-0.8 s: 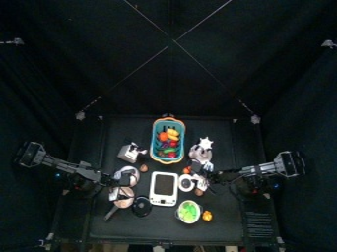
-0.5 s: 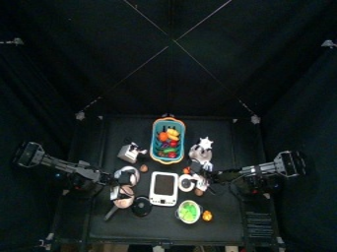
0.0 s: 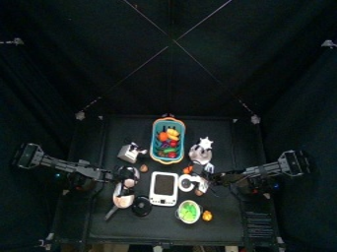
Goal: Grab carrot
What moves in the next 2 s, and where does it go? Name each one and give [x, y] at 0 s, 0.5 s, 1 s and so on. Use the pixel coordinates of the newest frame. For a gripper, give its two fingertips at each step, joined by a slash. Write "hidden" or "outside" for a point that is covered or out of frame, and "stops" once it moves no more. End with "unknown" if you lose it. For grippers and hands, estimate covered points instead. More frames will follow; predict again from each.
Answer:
robot's left gripper: [140, 179]/[138, 192] [147, 172]/[147, 184] [148, 166]/[149, 178] stops
robot's right gripper: [192, 183]/[196, 172] [191, 176]/[195, 165] [187, 174]/[190, 164] [185, 175]/[188, 165] [186, 175]/[189, 167]

